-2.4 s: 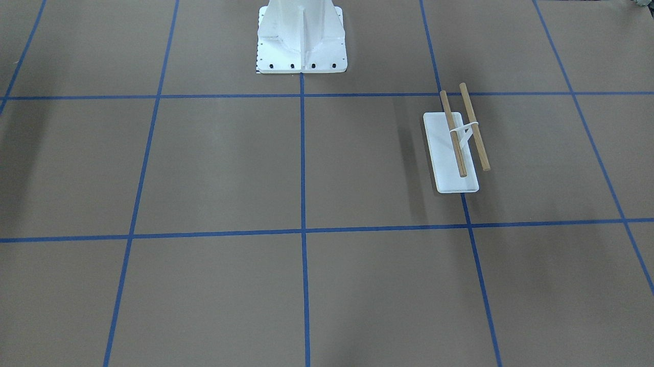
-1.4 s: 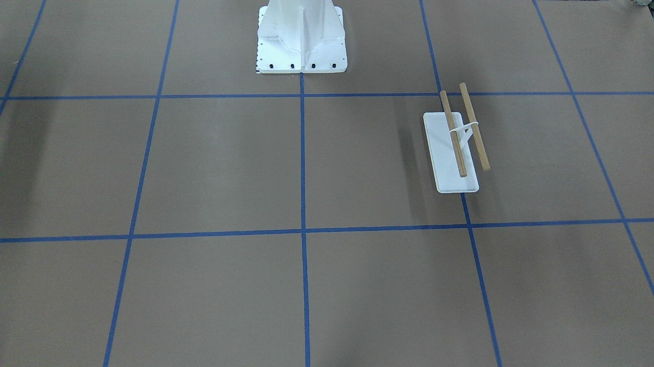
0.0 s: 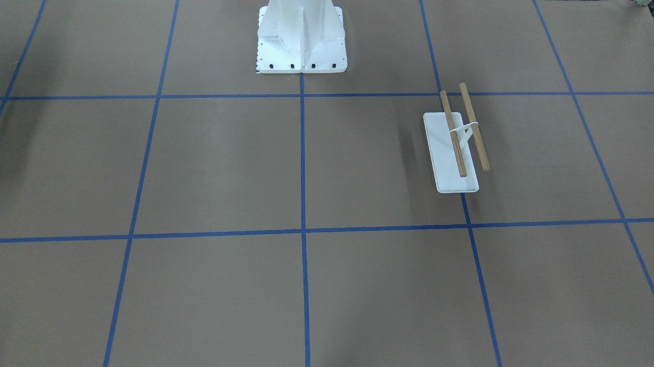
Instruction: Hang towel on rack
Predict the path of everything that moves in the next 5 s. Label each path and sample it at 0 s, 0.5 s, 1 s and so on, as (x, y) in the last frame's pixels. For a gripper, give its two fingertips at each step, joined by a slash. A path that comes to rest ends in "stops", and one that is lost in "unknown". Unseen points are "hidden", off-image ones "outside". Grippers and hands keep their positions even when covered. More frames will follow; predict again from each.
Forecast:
blue towel: hidden hidden hidden hidden hidden hidden hidden hidden hidden (76, 217) (167, 205)
robot's left gripper: outside outside outside outside outside outside outside outside outside/(652, 129) (579, 157)/(548, 148) (457, 163)/(428, 166)
robot's right gripper: outside outside outside outside outside outside outside outside outside (15, 188)/(14, 188) (147, 169)/(147, 169)

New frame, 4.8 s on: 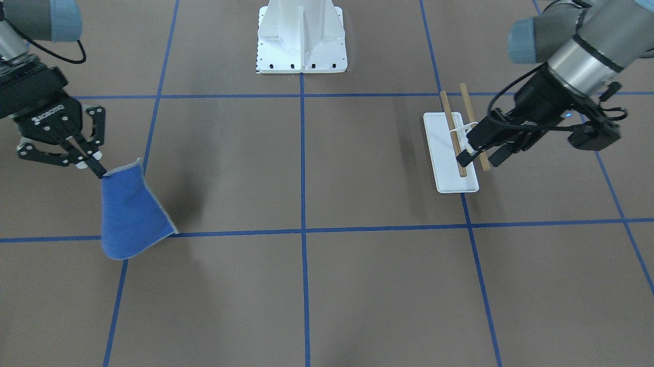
blue towel: (133, 213) (228, 191) (260, 177) (282, 163) (295, 154) (301, 148) (307, 163) (314, 179) (334, 178) (362, 166) (410, 155)
robot's left gripper: (492, 164)/(462, 163) (412, 158)/(386, 165) (367, 151)/(347, 162) (334, 145)/(317, 158) (322, 141)/(309, 151) (317, 142)/(309, 150) (314, 146)/(313, 147) (315, 148)/(315, 148) (325, 148)/(325, 148) (356, 137)/(356, 137) (417, 121)/(417, 121)
robot's right gripper: (102, 177)/(102, 177) (209, 156)/(209, 157) (265, 134)/(265, 134) (284, 120)/(284, 121) (290, 112)/(290, 112) (295, 104)/(294, 105) (290, 95)/(289, 95) (295, 83)/(289, 87) (272, 92)/(233, 113) (167, 152)/(114, 163) (37, 189)/outside

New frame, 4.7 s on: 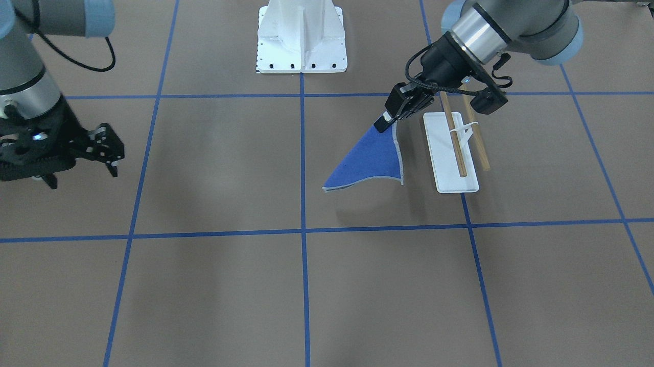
blue towel: (372, 161) (426, 153) (453, 151) (475, 150) (471, 153) (467, 155) stops
robot's left gripper: (375, 131)/(375, 131) (439, 124)/(439, 124) (484, 131)/(483, 131) (524, 148)/(524, 148) (539, 158)/(536, 157) (562, 163)/(532, 150) (618, 172)/(581, 161) outside outside outside outside
robot's right gripper: (119, 172)/(63, 184) (1, 190)/outside outside outside outside outside outside outside outside outside outside

